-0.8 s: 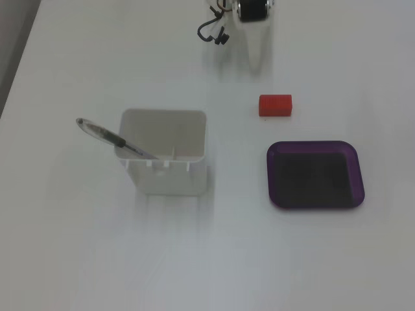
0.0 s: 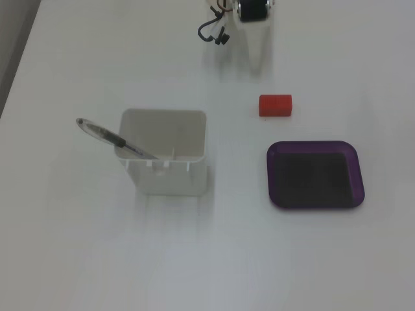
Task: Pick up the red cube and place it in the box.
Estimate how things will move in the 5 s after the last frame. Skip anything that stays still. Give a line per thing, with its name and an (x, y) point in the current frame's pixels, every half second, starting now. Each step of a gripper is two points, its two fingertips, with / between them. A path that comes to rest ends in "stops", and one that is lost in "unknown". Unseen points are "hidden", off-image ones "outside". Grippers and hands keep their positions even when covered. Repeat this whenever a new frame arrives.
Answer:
red cube: (276, 106) (276, 106) (276, 106) (276, 106) (276, 106) (276, 105) (276, 104) (275, 102) (279, 98) (305, 94) (325, 108)
gripper: (253, 63)/(253, 63) (254, 62)/(254, 62) (258, 59)/(258, 59) (263, 62)/(263, 62) (265, 86)/(268, 96) (274, 89)/(280, 105) (276, 95)/(283, 110) (275, 97)/(280, 108) (274, 99)/(276, 103) (315, 91)/(319, 93) (332, 135)/(335, 138)

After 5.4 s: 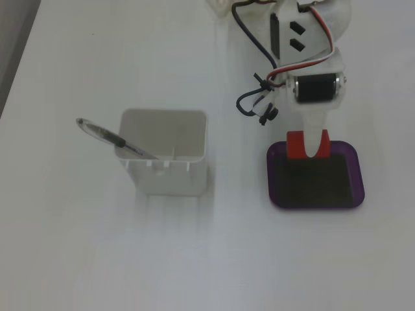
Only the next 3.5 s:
red cube: (308, 144) (309, 149) (305, 156) (303, 156) (303, 158) stops
gripper: (315, 147)/(316, 150) (311, 149)/(312, 153) (312, 154)/(313, 158) (303, 156)/(306, 162) (311, 145)/(316, 155) (313, 81)/(320, 89) (258, 46)/(262, 51) (236, 59)/(236, 64)

